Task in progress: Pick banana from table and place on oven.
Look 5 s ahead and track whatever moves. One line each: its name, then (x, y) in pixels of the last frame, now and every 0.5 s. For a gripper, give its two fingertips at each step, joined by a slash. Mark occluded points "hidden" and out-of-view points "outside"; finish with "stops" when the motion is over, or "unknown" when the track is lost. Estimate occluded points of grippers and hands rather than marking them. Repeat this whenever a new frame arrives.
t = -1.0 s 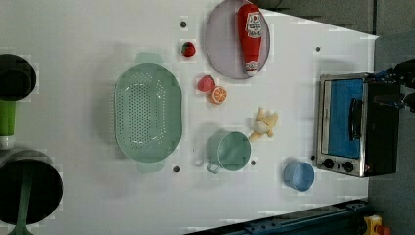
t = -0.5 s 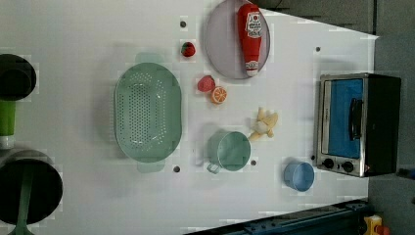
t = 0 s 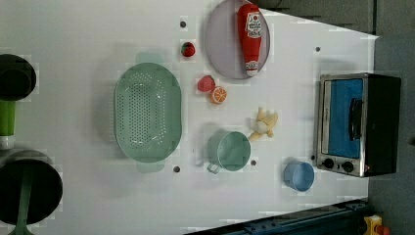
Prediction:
peeled toy banana: (263, 125) (263, 125) (263, 125) (264, 125) (265, 127) (296, 128) (341, 129) (386, 130) (397, 135) (401, 125) (392, 122)
black robot gripper: outside (321, 118)/(335, 143) (279, 113)/(294, 134) (265, 113)/(279, 131) (261, 119)/(271, 132) (292, 122)/(300, 133) (338, 123)/(347, 135) (384, 124)/(393, 137) (397, 128)/(406, 140) (400, 119)/(409, 131) (388, 115)/(397, 127)

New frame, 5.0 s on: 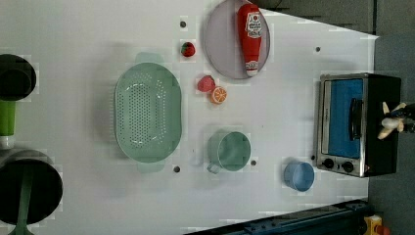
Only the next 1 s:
black robot gripper: (386, 115)/(396, 127) (398, 119)/(409, 140) outside

